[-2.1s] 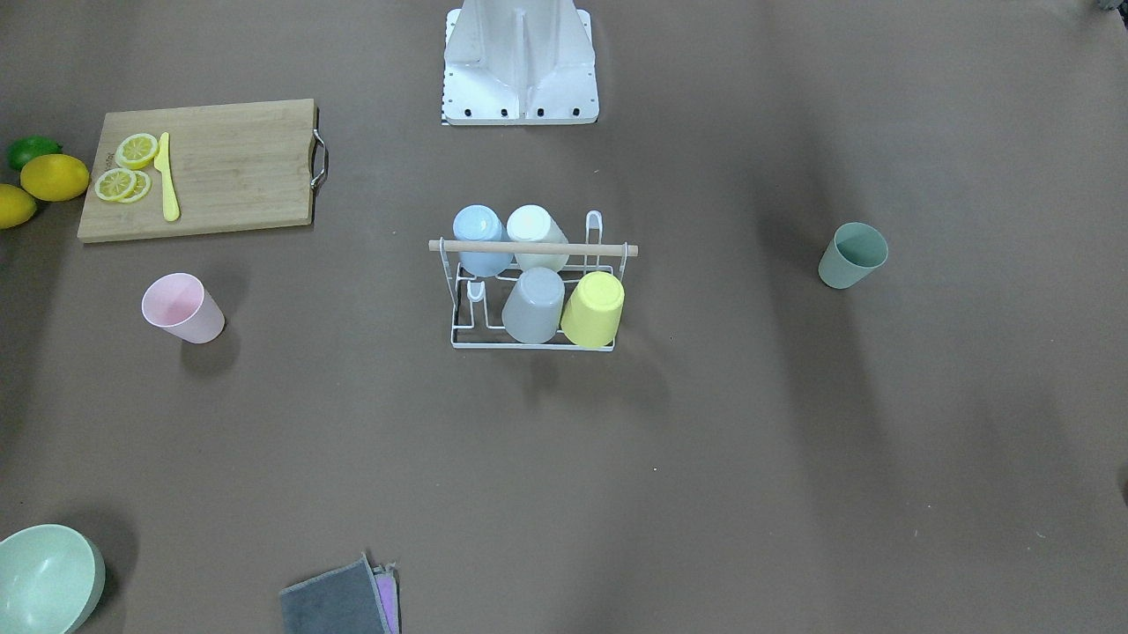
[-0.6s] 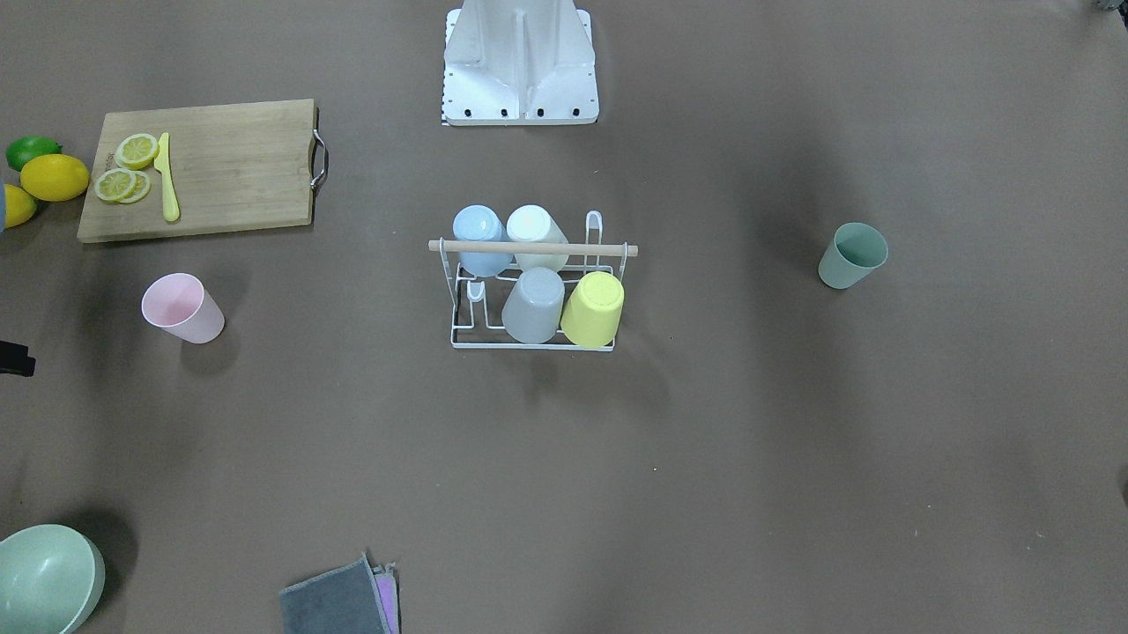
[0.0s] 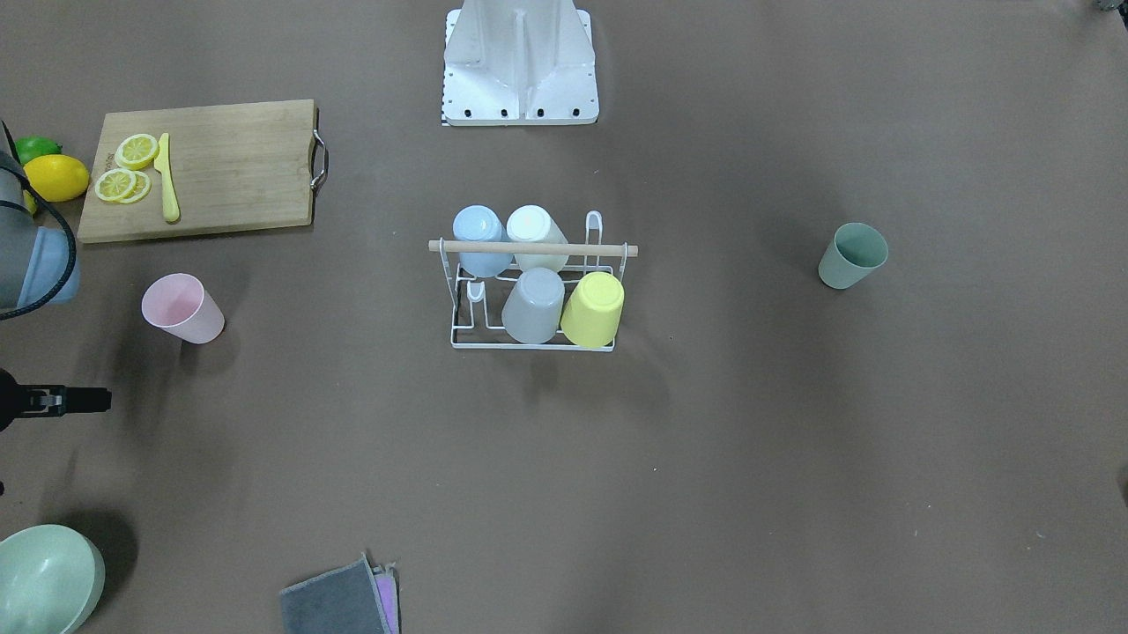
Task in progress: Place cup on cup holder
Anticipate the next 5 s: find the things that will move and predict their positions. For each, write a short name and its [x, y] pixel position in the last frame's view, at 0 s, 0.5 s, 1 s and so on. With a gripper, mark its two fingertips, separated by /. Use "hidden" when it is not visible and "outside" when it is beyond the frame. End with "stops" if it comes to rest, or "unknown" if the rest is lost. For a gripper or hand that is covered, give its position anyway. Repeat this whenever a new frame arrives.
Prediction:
pink cup: [183, 308] [183, 308] [183, 308] [183, 308] hidden hidden hidden hidden [192, 349] [220, 360] [224, 335]
robot's left gripper: outside outside outside outside/[1077, 330] [1035, 283]/[969, 310] [957, 283]/[894, 305] [906, 286]/[846, 300] [899, 280]/[839, 288] [902, 271]/[843, 274] [895, 269]/[836, 271] [888, 261]/[830, 262]
robot's right gripper: [107, 400]/[32, 402] [166, 397]/[93, 395] [195, 373]/[127, 369] [212, 351]/[147, 349] [212, 336]/[147, 337] [214, 328]/[150, 328] [219, 320]/[158, 318] [215, 316]/[169, 314] [221, 338]/[177, 343] [250, 365]/[218, 392] [279, 328]/[266, 373]

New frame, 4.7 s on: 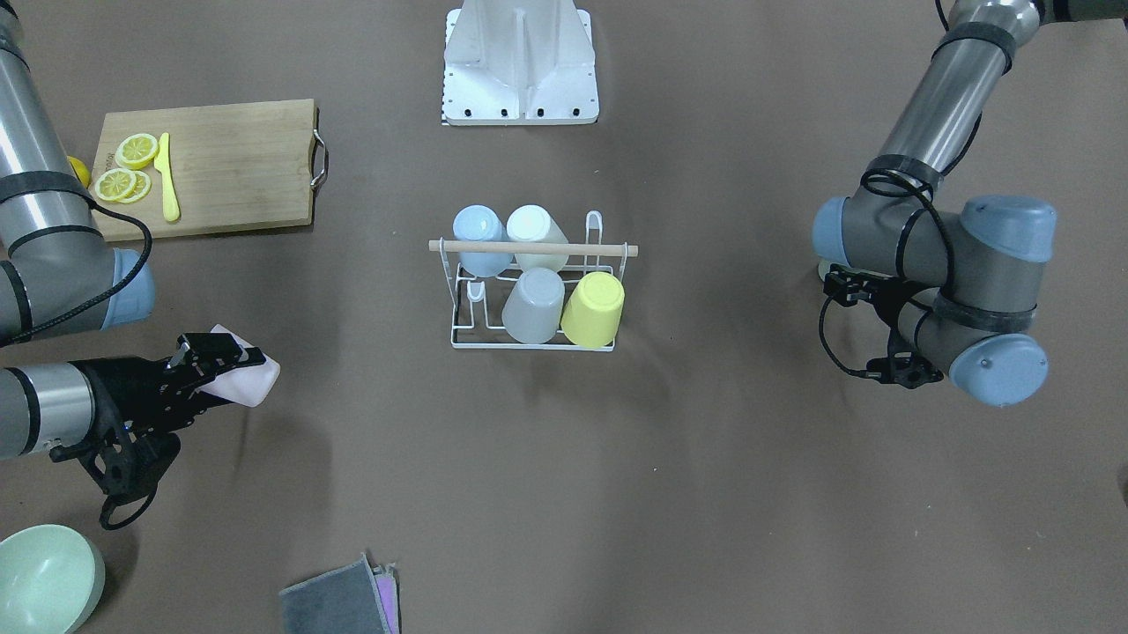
pink cup: [236, 366] [216, 313] [192, 276] [177, 273] [208, 289] [265, 291] [339, 281] [414, 272] [454, 275] [462, 289] [470, 303]
green cup: [853, 255] hidden hidden hidden [913, 257] [940, 277] [987, 313] [1035, 348] [1019, 353] [947, 332] [874, 310]
robot's left gripper: [892, 267]/[833, 269] [885, 257]/[828, 258] [871, 247]/[821, 249] [867, 241]/[827, 243] [896, 257]/[855, 261] [951, 285]/[910, 293] [1015, 334]/[974, 343] [1036, 375]/[999, 385] [1058, 401]/[1025, 406] [1044, 438]/[1005, 435] [917, 378]/[870, 341]
robot's right gripper: [263, 357]/[237, 392] [275, 291]/[276, 343] [197, 236]/[224, 292] [173, 238]/[205, 293] [199, 253]/[226, 302] [276, 277]/[297, 321] [349, 281]/[372, 322] [423, 256]/[452, 293] [462, 233]/[493, 266] [470, 229]/[502, 263] [450, 235]/[492, 283]

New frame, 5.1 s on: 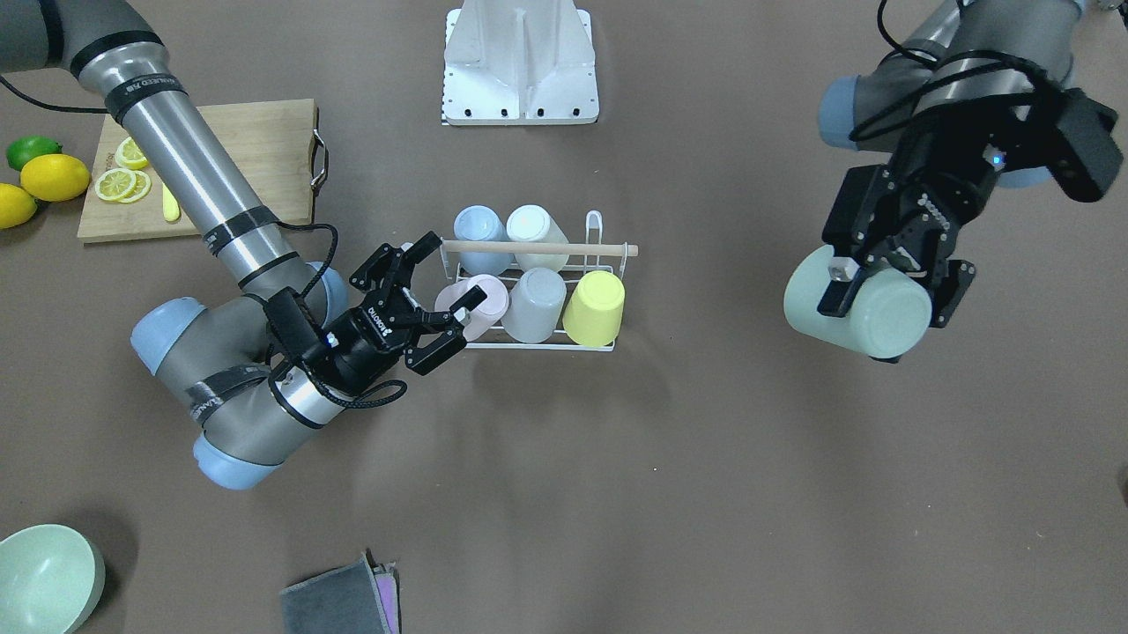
green cup: [857, 305] [677, 260] [637, 233] [614, 207] [610, 208] [610, 216] [607, 221] [599, 231] stops
robot's left gripper: [880, 363]/[831, 323] [695, 307]/[642, 271] [635, 258]/[585, 227] [623, 230]/[576, 200] [631, 243]/[585, 215] [631, 248]/[586, 221] [625, 253]/[581, 227] [648, 249]/[585, 216] [707, 264]/[633, 229] [881, 401]/[787, 383] [998, 473]/[909, 465]
robot's right gripper: [441, 242]/[482, 292] [346, 277]/[386, 346] [270, 300]/[319, 367] [296, 341]/[304, 348] [288, 292]/[248, 294] [158, 258]/[99, 284] [56, 263]/outside outside outside outside outside

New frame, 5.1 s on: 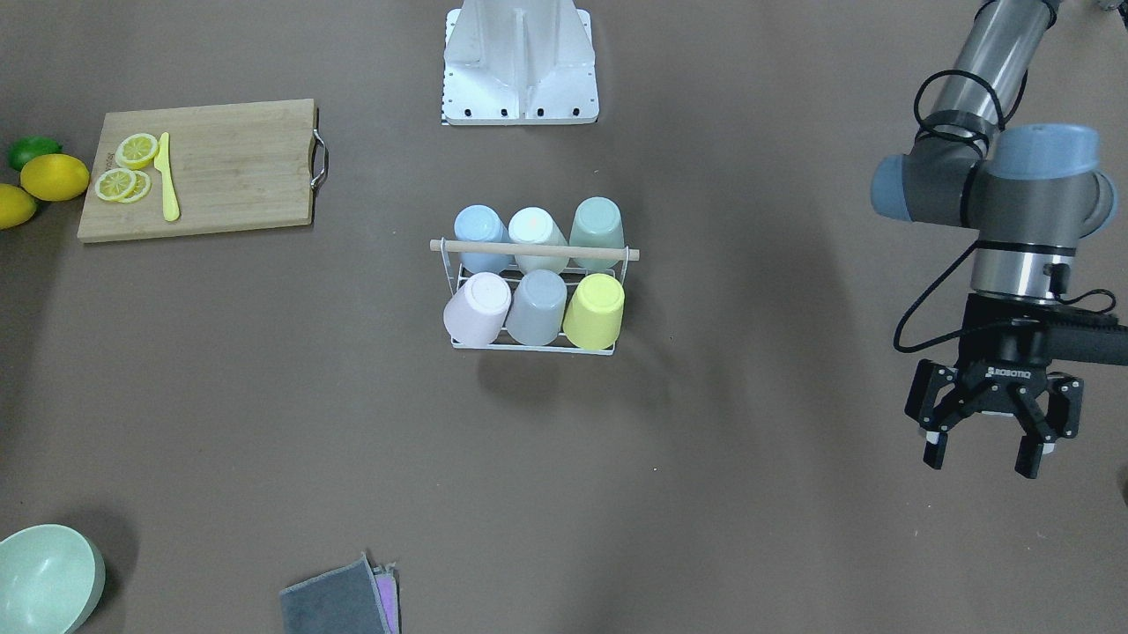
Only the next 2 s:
robot's left gripper: [1018, 476]/[931, 467] [1050, 447]/[969, 437] outside/[1059, 388] outside outside

